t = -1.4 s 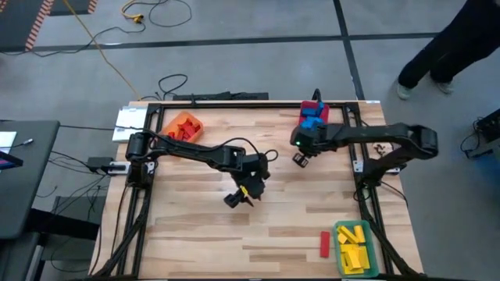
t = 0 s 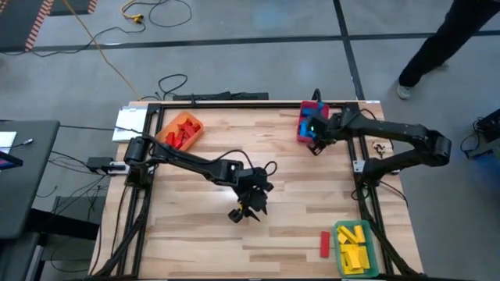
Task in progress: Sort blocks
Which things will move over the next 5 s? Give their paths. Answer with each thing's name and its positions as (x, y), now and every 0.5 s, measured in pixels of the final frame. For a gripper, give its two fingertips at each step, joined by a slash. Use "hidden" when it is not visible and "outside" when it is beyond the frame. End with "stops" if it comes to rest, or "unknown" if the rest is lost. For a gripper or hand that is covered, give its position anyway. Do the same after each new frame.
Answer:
red rectangular block: (325, 244) hidden hidden hidden hidden hidden (298, 221) stops
robot's left gripper: (266, 215)/(259, 221) (263, 226)/(256, 232) (271, 229)/(265, 236) (274, 226)/(268, 234) (272, 227)/(266, 234) (268, 226)/(263, 233) stops
robot's right gripper: (318, 140)/(327, 132) (312, 202)/(317, 190) (326, 254)/(329, 240) (325, 254)/(328, 239) (310, 240)/(312, 226) (293, 227)/(294, 212) (305, 235)/(308, 220) (304, 242)/(307, 227) (305, 237)/(309, 224) (303, 233)/(306, 219) (300, 224)/(302, 214)

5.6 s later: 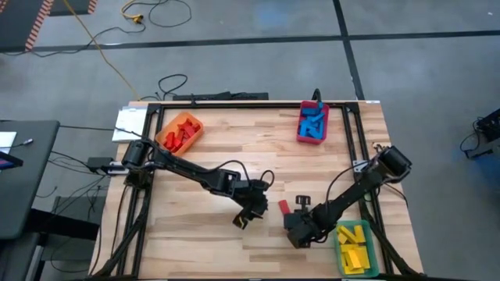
red rectangular block: (287, 212) (285, 213) (285, 213) (285, 213) (283, 211) (283, 209) (284, 210) (279, 213) (271, 209) (267, 203) (264, 196)
robot's left gripper: (267, 212)/(262, 219) (273, 207)/(268, 214) (270, 208)/(265, 214) (267, 208)/(262, 214) (264, 206)/(260, 212) (264, 205)/(260, 212) (271, 205)/(267, 212) (272, 203)/(267, 213) (273, 204)/(265, 220) (271, 200)/(268, 210) (268, 195)/(267, 201)
robot's right gripper: (291, 218)/(291, 214) (294, 231)/(294, 227) (286, 239)/(290, 225) (284, 226)/(291, 213) (281, 215)/(290, 204) (280, 216)/(286, 204) (285, 215)/(287, 209) (280, 218)/(282, 212) (275, 211)/(277, 205) (271, 209)/(273, 203) (276, 206)/(279, 197)

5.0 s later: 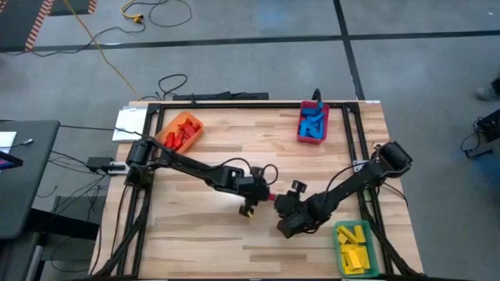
red rectangular block: (264, 196) (241, 159) (216, 151) (192, 143) (173, 136) stops
robot's left gripper: (268, 195)/(267, 201) (242, 162)/(242, 168) (191, 126)/(195, 131) (170, 131)/(176, 135) (175, 125)/(183, 131) (193, 127)/(198, 136) (195, 150)/(194, 162) (200, 171)/(197, 183) (200, 174)/(197, 186) (197, 180)/(192, 192) (196, 180)/(191, 191)
robot's right gripper: (276, 206)/(279, 197) (290, 208)/(295, 196) (296, 211)/(301, 200) (295, 212)/(300, 201) (296, 211)/(301, 200) (299, 202)/(303, 190) (318, 184)/(321, 170) (336, 182)/(335, 167) (337, 177)/(336, 163) (323, 168)/(324, 156) (317, 169)/(319, 158)

